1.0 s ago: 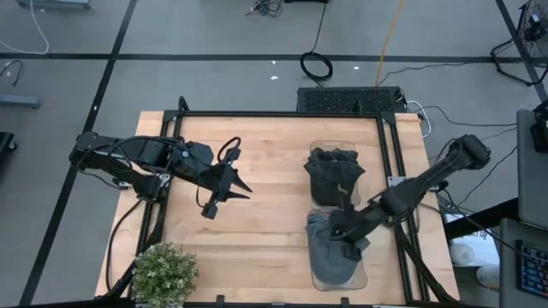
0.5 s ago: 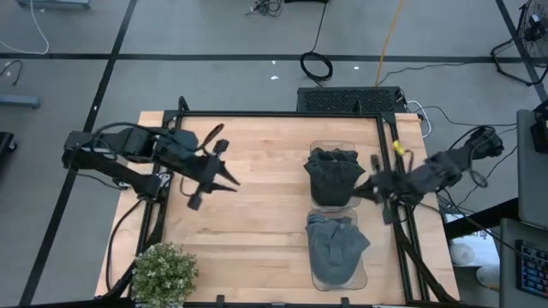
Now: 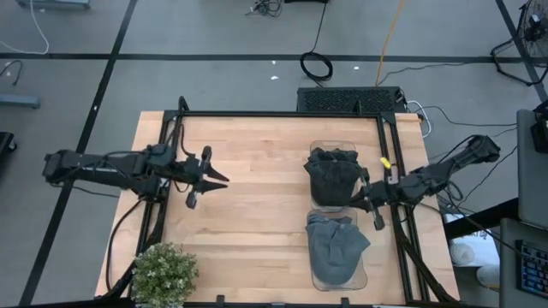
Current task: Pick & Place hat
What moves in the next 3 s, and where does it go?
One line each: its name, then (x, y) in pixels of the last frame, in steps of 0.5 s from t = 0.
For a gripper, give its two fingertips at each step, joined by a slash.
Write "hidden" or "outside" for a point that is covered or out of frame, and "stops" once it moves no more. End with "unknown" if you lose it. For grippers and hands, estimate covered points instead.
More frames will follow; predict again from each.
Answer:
robot's left gripper: (230, 181)/(229, 187) (224, 185)/(222, 190) (222, 185)/(220, 190) (223, 181)/(222, 186) (219, 172)/(219, 177) (218, 167)/(218, 172) (219, 168)/(219, 172)
robot's right gripper: (343, 201)/(343, 201) (340, 183)/(340, 183) (343, 171)/(343, 171) stops

